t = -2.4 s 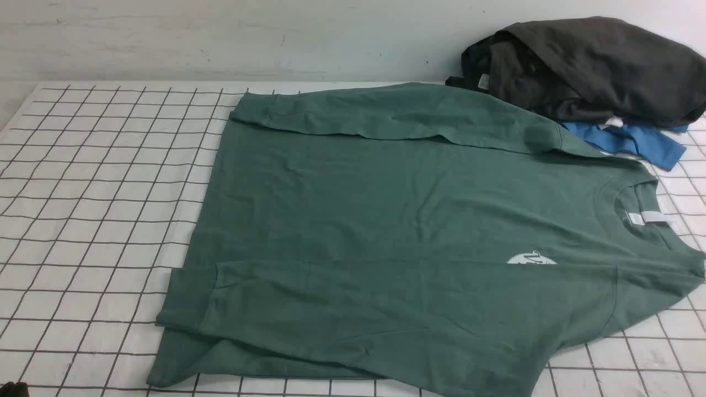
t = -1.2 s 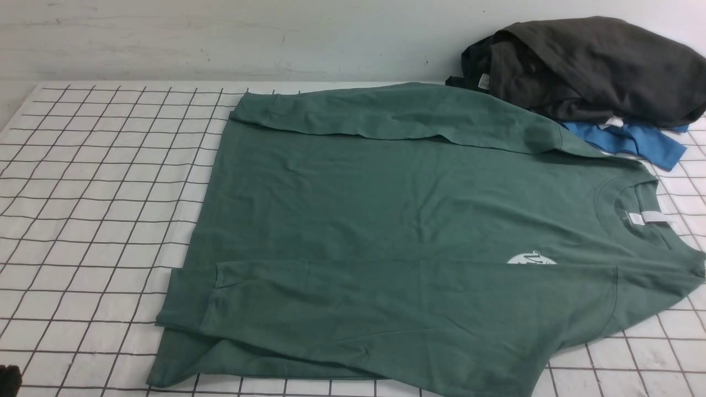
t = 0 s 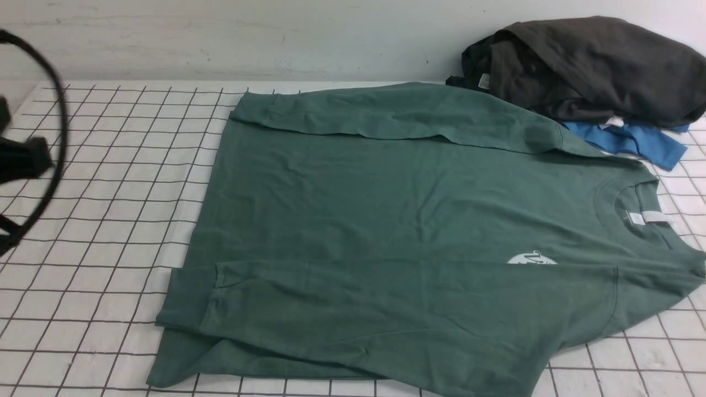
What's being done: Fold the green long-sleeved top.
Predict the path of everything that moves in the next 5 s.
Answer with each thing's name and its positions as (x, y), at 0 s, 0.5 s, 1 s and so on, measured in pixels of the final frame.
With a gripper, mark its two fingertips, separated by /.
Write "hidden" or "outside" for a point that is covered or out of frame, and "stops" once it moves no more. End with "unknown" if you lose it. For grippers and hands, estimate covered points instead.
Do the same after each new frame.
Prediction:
robot's left gripper: outside (147, 257)/(169, 259) (175, 279)/(188, 281) (209, 184)/(210, 184) (231, 139)/(235, 140) (221, 101)/(249, 102) (241, 119)/(245, 119) (226, 96)/(232, 97) (188, 109)/(220, 113) (128, 271)/(171, 278) (119, 360)/(164, 365)
robot's right gripper: outside (651, 328)/(651, 328) (630, 312)/(630, 312) (629, 307)/(629, 307) (627, 305)/(627, 305) (616, 302)/(616, 302) (605, 303)/(605, 303) (610, 283)/(610, 283) (605, 303)/(605, 303) (556, 356)/(580, 337) (464, 356)/(494, 331)

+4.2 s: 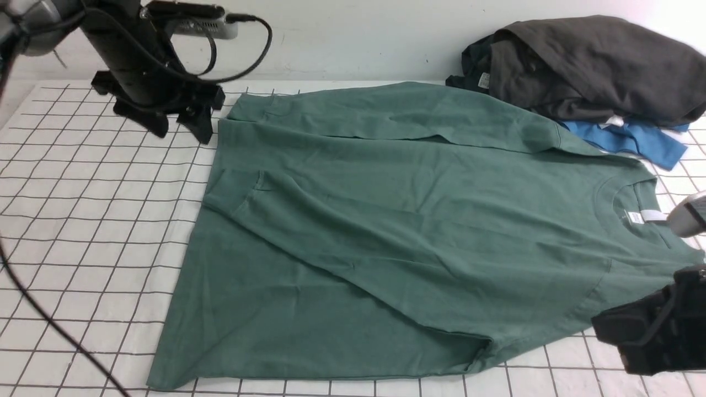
green long-sleeved top: (415, 235) (415, 235) (415, 236) (415, 244) (414, 256) (413, 259) (413, 261) (413, 261) (413, 261) (413, 265) (413, 272)
robot's left gripper: (173, 130)/(209, 136) (103, 340)/(150, 347) (141, 376)/(183, 380) (158, 394)/(159, 394) outside (117, 372)/(154, 380) (215, 133)/(244, 139) (219, 107)/(251, 108) (234, 122)/(249, 119) (234, 100)/(235, 100) (218, 183)/(220, 183)
robot's right gripper: (600, 325)/(604, 322) (510, 366)/(540, 339) (458, 355)/(482, 335) (482, 370)/(484, 369) outside outside (467, 357)/(489, 333) (472, 351)/(495, 331) (463, 331)/(488, 314) (473, 332)/(498, 315) (531, 281)/(560, 261)

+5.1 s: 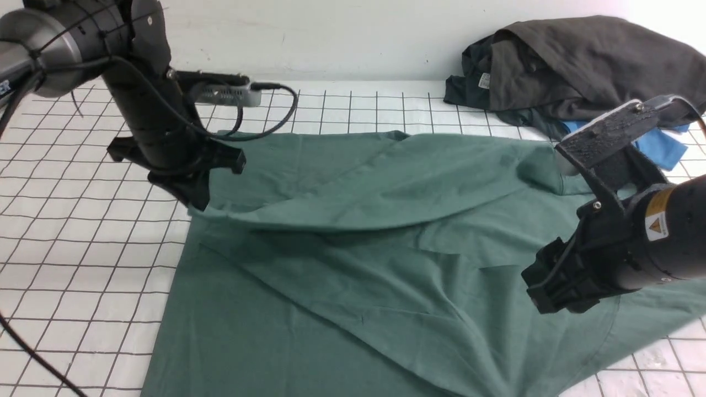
green long-sleeved top: (413, 273) (413, 273) (413, 273) (413, 273) (415, 270) (417, 268) (418, 265) (417, 249) (408, 188) (418, 189) (419, 190)
robot's left gripper: (206, 200)/(208, 200) (195, 236)/(222, 245) outside outside (170, 381)/(170, 382) (170, 381)/(170, 382) (173, 377)/(174, 378) (183, 332)/(183, 333) (196, 80)/(197, 80) (189, 89)/(222, 99) (266, 142)/(267, 142)
robot's right gripper: (533, 280)/(562, 259) (535, 289)/(564, 267) (496, 333)/(515, 304) (490, 334)/(507, 307) (545, 349)/(547, 313) (643, 382)/(640, 331) (635, 358)/(635, 356) (659, 312)/(659, 311) (583, 154)/(584, 154) (554, 128)/(573, 116) (437, 180)/(437, 180)

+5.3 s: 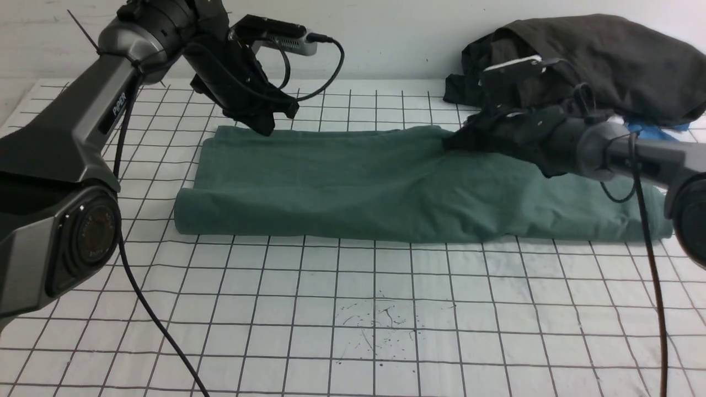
green long-sleeved top: (419, 190) (419, 190) (419, 190) (418, 190) (412, 184) (398, 181) (377, 186) (356, 191) stops
robot's left gripper: (272, 131)/(272, 131) (238, 72)/(238, 72) (143, 243)/(143, 243) (131, 248)/(131, 248) (138, 256)/(138, 256) (158, 254)/(158, 254) (157, 252)/(157, 252) (91, 172)/(91, 172) (66, 217)/(67, 217) (76, 253)/(77, 253) (78, 253)/(78, 253)
robot's right gripper: (464, 129)/(465, 128) (540, 146)/(548, 145) (661, 220)/(681, 221) (620, 227)/(651, 233) (698, 125)/(700, 124) (323, 97)/(325, 96) (233, 129)/(259, 122) (226, 210)/(227, 210) outside (613, 257)/(613, 257) outside

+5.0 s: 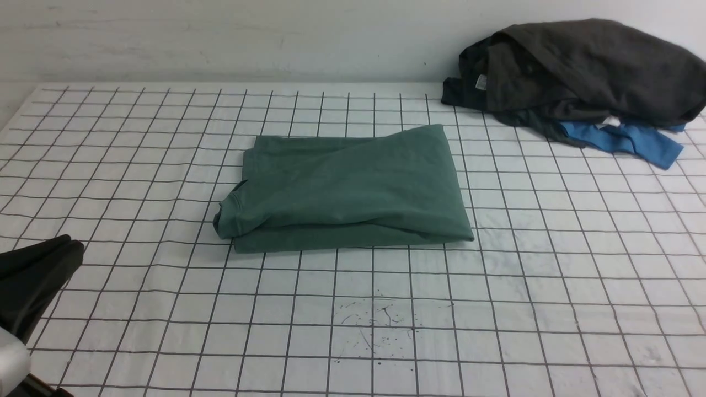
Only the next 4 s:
robot's left gripper: (78, 253)/(78, 253) (85, 262)/(85, 262) (86, 263)/(86, 263) (89, 270)/(89, 270) (42, 300)/(43, 300) (18, 392)/(18, 392) outside outside outside

